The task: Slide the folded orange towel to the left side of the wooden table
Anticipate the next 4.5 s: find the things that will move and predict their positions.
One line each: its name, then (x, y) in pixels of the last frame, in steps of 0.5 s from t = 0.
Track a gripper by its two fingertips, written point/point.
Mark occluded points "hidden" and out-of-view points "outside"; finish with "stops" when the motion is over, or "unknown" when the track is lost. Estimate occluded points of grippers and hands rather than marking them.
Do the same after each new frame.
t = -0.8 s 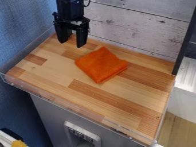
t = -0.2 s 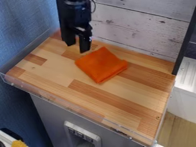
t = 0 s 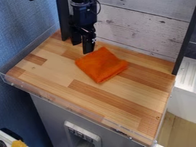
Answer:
folded orange towel: (101, 64) (101, 64) (101, 64) (101, 64) (101, 64) (98, 64) (86, 62) (74, 60) (63, 60) (54, 60)
black robot gripper: (77, 44)/(88, 53) (87, 47)/(95, 58) (96, 49)/(102, 59) (104, 51)/(106, 60) (108, 56)/(108, 63) (108, 61)/(108, 66) (95, 59)/(96, 63) (81, 57)/(83, 60) (69, 57)/(73, 59) (59, 57)/(65, 58)

